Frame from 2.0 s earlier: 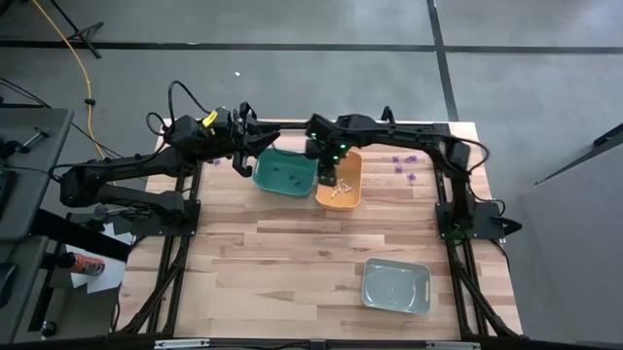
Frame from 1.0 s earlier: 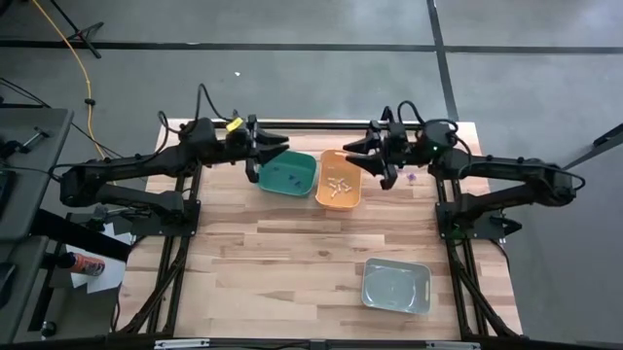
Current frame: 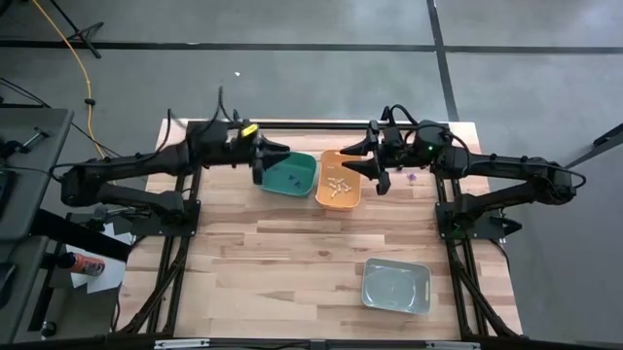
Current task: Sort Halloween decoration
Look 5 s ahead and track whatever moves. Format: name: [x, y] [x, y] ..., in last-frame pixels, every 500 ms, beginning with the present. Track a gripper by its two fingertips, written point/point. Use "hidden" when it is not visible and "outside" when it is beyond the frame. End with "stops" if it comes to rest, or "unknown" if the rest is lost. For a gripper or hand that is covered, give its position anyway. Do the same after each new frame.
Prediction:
robot's left gripper: [289, 148]/[290, 153] [236, 130]/[241, 131] [236, 141]/[238, 146] [239, 145]/[239, 150] [240, 150]/[240, 155] [242, 148]/[245, 152] [238, 151]/[242, 153] [240, 151]/[244, 154] [240, 152]/[243, 154] [239, 153]/[239, 153] [241, 123]/[241, 123]
robot's right gripper: [343, 162]/[341, 152] [341, 149]/[342, 140] stops

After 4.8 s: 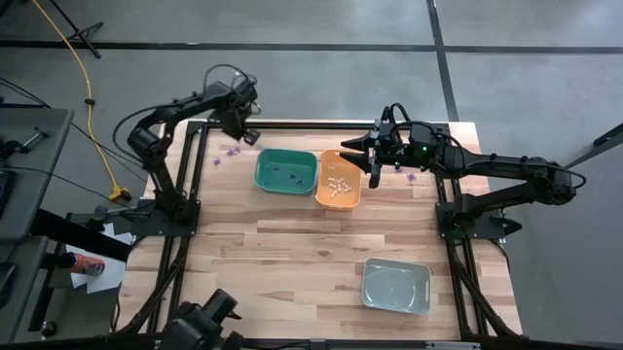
small purple spider: hidden [274, 104] [287, 137] [293, 143] hidden hidden hidden hidden [285, 179] stops
robot's left gripper: [236, 140]/[236, 140] [269, 105]/[269, 105] [288, 150]/[288, 150] [289, 150]/[289, 150] [286, 151]/[287, 151] [280, 173]/[280, 173] [277, 175]/[277, 177] [278, 155]/[281, 160] [280, 125]/[281, 132] [283, 146]/[283, 153] [283, 146]/[283, 152]

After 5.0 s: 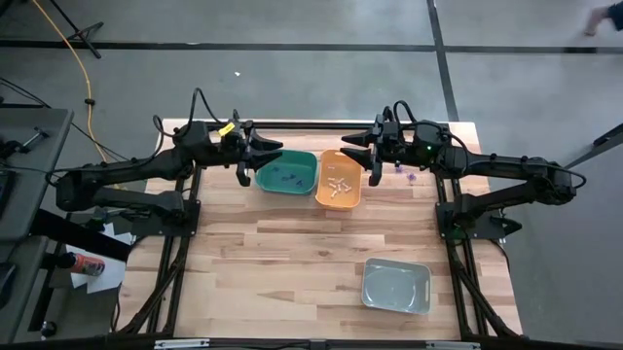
small purple spider: hidden [408, 160] [408, 160] hidden hidden hidden hidden hidden hidden [377, 132] [368, 146]
robot's left gripper: [283, 146]/[283, 152] [283, 146]/[283, 152] [283, 147]/[283, 153] [283, 147]/[283, 153] [283, 147]/[283, 153] [283, 147]/[283, 154] [283, 148]/[283, 154] [281, 139]/[282, 145] [280, 134]/[280, 139] [281, 138]/[281, 144] [282, 143]/[282, 148]
robot's right gripper: [341, 149]/[342, 139] [351, 127]/[357, 121] [395, 150]/[404, 149] [402, 151]/[410, 154] [407, 155]/[413, 160] [408, 157]/[412, 160] [406, 158]/[409, 161] [403, 157]/[403, 157] [402, 141]/[402, 141] [380, 129]/[380, 129] [370, 144]/[370, 144]

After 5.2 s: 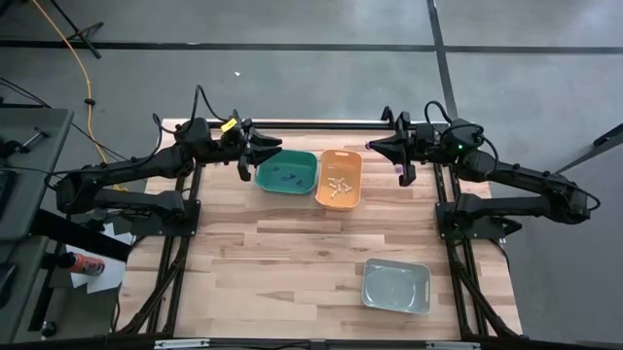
small purple spider: [367, 146] [356, 143] [324, 154] [323, 152] [322, 150] [320, 149] hidden [282, 324] [282, 324] [282, 324] hidden
robot's left gripper: [282, 143]/[282, 148] [291, 142]/[290, 149] [324, 150]/[324, 157] [324, 150]/[324, 158] [324, 150]/[324, 157] [320, 148]/[320, 148] [277, 160]/[277, 160] [268, 170]/[268, 170] [260, 215]/[260, 215] [269, 269]/[269, 269] [283, 327]/[283, 327]
robot's right gripper: [370, 144]/[370, 144] [359, 142]/[359, 142] [327, 152]/[327, 152] [324, 148]/[324, 148] [323, 150]/[323, 150] [322, 150]/[322, 150] [325, 142]/[325, 142] [325, 142]/[325, 142] [325, 155]/[325, 155] [366, 208]/[366, 208] [379, 221]/[379, 221]

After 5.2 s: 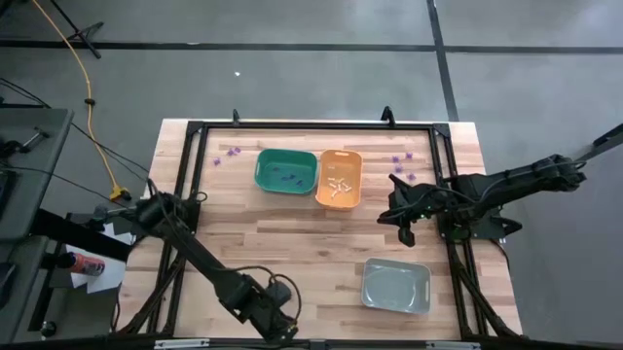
robot's left gripper: [279, 323]/[280, 324] [275, 322]/[283, 326] [278, 322]/[286, 327] [282, 323]/[282, 323] [306, 271]/[306, 271] [289, 175]/[289, 175] [276, 177]/[276, 177] [276, 173]/[276, 173] [274, 157]/[274, 157] [277, 167]/[278, 167] [267, 148]/[272, 150]
robot's right gripper: [378, 221]/[378, 221] [378, 222]/[378, 222] [378, 222]/[378, 222] [378, 222]/[378, 222] [375, 221]/[375, 221] [362, 197]/[362, 197] [352, 174]/[352, 174] [349, 170]/[349, 170] [351, 153]/[351, 153] stops

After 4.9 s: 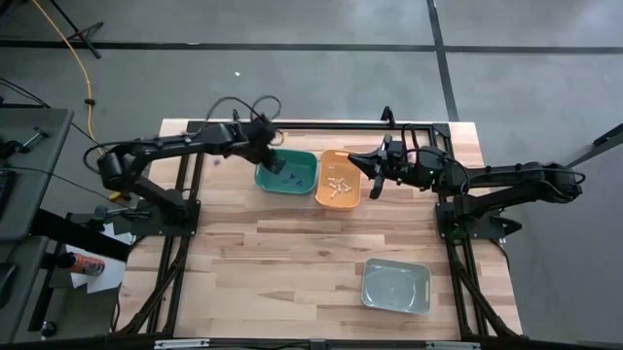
robot's left gripper: [270, 158]/[275, 160] [232, 123]/[239, 123] [235, 147]/[241, 145] [231, 143]/[237, 140] [232, 146]/[237, 143] [233, 151]/[238, 147] [234, 152]/[239, 149] [233, 150]/[237, 147] [235, 148]/[236, 148] [236, 147]/[236, 147] [239, 126]/[239, 126]

